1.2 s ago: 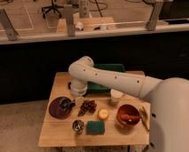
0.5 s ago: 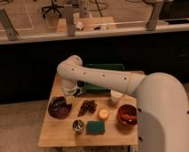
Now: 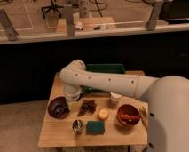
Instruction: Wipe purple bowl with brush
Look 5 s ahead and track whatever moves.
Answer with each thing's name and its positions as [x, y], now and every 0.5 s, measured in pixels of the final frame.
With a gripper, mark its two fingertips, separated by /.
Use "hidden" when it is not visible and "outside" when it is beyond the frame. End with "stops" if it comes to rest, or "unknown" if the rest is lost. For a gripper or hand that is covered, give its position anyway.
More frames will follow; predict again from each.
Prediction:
purple bowl: [60, 108] [62, 108] [65, 108] [64, 107] [62, 106] [61, 107] [60, 109] [59, 111] stops
black dish brush: [61, 110] [68, 108] [68, 103] [62, 103] [61, 108] [63, 110] [63, 106] [63, 102] [60, 106] [60, 113] [63, 112]
robot's right gripper: [69, 107]/[68, 105] [76, 108]/[75, 106] [78, 101]/[77, 100] [70, 103]/[69, 101] [69, 107]/[68, 105] [75, 109]/[74, 107] [78, 102]/[77, 100] [72, 100]/[71, 98] [69, 104]/[68, 102] [67, 109]/[66, 108] [71, 110]/[70, 108]

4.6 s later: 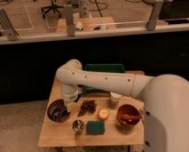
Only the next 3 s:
black dish brush: [60, 113] [64, 112] [66, 107] [63, 105] [62, 110] [65, 112] [66, 110]
robot's right gripper: [68, 110]/[67, 108] [72, 109]/[71, 107] [75, 105]/[74, 103] [70, 103]/[69, 101] [68, 108]/[67, 106] [73, 111]/[72, 109] [75, 107]/[74, 105]

